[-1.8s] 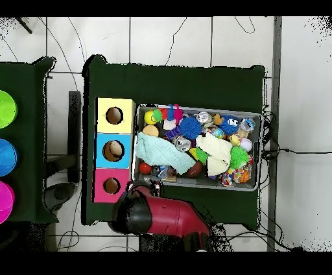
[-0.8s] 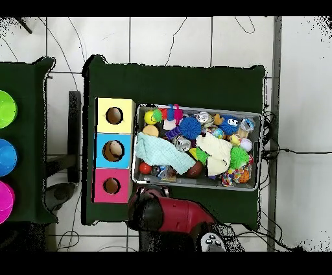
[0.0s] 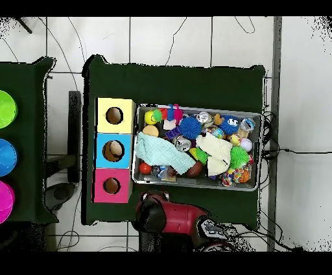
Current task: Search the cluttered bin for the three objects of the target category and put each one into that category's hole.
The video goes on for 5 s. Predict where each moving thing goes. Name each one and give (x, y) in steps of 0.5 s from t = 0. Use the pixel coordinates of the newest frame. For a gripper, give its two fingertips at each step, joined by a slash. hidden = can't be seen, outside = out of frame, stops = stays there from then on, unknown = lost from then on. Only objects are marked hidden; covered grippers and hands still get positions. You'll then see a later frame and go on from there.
gripper: (153, 192)/(163, 192) (154, 198)/(164, 198) (157, 200)/(166, 199) (159, 202)/(169, 202) (156, 199)/(166, 199) (154, 197)/(164, 197) (154, 195)/(164, 195) (155, 195)/(165, 195) (157, 192)/(166, 193) (157, 186)/(167, 186) (152, 184)/(162, 184)

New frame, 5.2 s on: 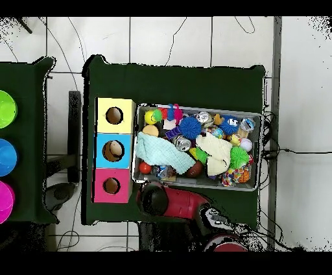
gripper: (151, 185)/(160, 185) (147, 185)/(157, 185) (149, 174)/(160, 174) (159, 163)/(169, 163) (177, 155)/(187, 157) (173, 156)/(182, 158) (167, 158)/(177, 159) (165, 158)/(175, 159) (163, 164)/(173, 165) (163, 169)/(172, 170) (162, 169)/(172, 170)

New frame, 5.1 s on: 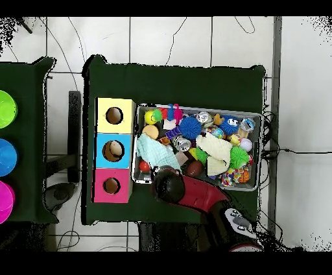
light blue towel: (158, 154) (157, 152) (155, 150) (154, 149) (154, 149) (157, 151) (170, 156) (188, 152) (200, 143) (199, 142) (197, 142)
gripper: (161, 169)/(171, 170) (157, 167)/(167, 168) (162, 162)/(171, 163) (164, 161)/(171, 162) (168, 161)/(168, 161) (169, 165)/(170, 165) (180, 169)/(181, 169) (200, 161)/(201, 162) (211, 147)/(212, 147) (209, 144)/(210, 144) (208, 137)/(220, 139)

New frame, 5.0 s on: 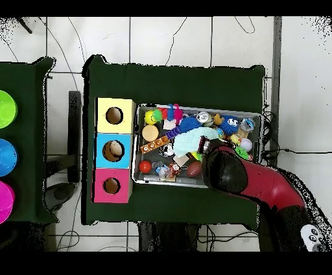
small clear bottle with blue label: (163, 171) (163, 171) (163, 171) hidden (161, 168) (158, 164) (157, 163) (157, 162) (158, 162) stops
gripper: (208, 137)/(220, 139) (201, 139)/(213, 141) (173, 153)/(183, 152) (158, 167)/(168, 166) (158, 167)/(168, 167) (159, 171)/(169, 171) (157, 173)/(167, 172) (157, 172)/(166, 171) (159, 172)/(164, 171) (160, 172)/(165, 172) (160, 174)/(165, 174)

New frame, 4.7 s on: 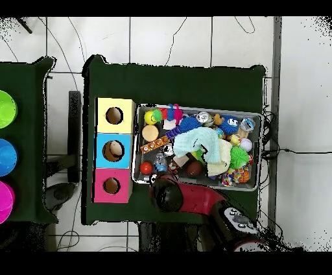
small clear bottle with blue label: (161, 163) (160, 162) (155, 162) (141, 168) (129, 172) (126, 168) (122, 165) (119, 164) (116, 165) (104, 180) (90, 198)
gripper: (161, 173)/(166, 173) (160, 173)/(165, 173) (153, 168)/(156, 168) (132, 179)/(135, 179) (126, 178)/(127, 178) (122, 171)/(124, 172) (116, 169)/(118, 170) (115, 167)/(116, 168) (112, 168)/(113, 169) (95, 186)/(95, 186) (88, 199)/(88, 199)

